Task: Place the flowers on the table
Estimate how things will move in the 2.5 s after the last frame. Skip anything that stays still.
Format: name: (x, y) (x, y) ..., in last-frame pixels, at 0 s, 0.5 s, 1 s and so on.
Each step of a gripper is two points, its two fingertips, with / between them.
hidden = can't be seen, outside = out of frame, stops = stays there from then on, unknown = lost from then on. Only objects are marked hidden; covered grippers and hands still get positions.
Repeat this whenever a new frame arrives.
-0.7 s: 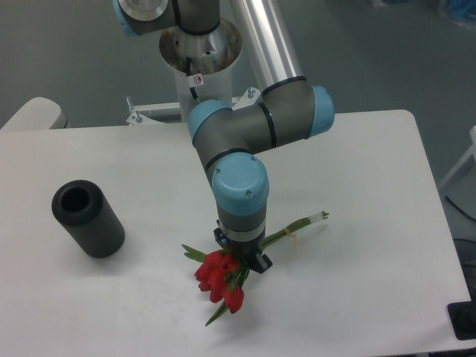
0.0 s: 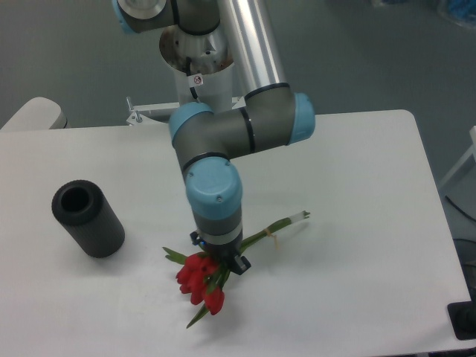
red tulip bouquet: (221, 266) (186, 268) (176, 272) (178, 278) stops
gripper: (227, 261)/(225, 259) (191, 266)/(189, 264) (184, 272)/(174, 262) (193, 280)/(164, 252) (227, 281)/(199, 251) (268, 278)/(244, 244)

